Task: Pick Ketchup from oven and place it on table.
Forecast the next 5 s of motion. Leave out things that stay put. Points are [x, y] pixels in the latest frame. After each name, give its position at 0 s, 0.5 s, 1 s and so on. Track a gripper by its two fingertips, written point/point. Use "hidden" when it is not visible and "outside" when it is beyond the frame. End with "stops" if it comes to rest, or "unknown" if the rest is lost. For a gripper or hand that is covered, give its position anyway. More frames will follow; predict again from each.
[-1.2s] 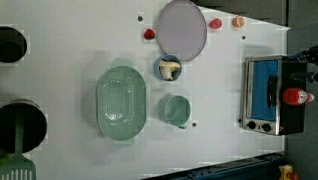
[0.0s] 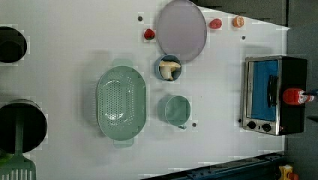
red ketchup bottle: [297, 96] [297, 96] [297, 97] [298, 99] [304, 95] [289, 95] [265, 97] [237, 96] [213, 96] [211, 92] [211, 85]
black robot gripper: [303, 93]/[314, 109] outside [306, 87]/[305, 108] [296, 89]/[299, 111] [303, 86]/[307, 105] [288, 86]/[293, 104] [263, 87]/[269, 105] [234, 87]/[241, 105] [210, 88]/[216, 103] [214, 84]/[219, 102] [233, 72]/[239, 95]

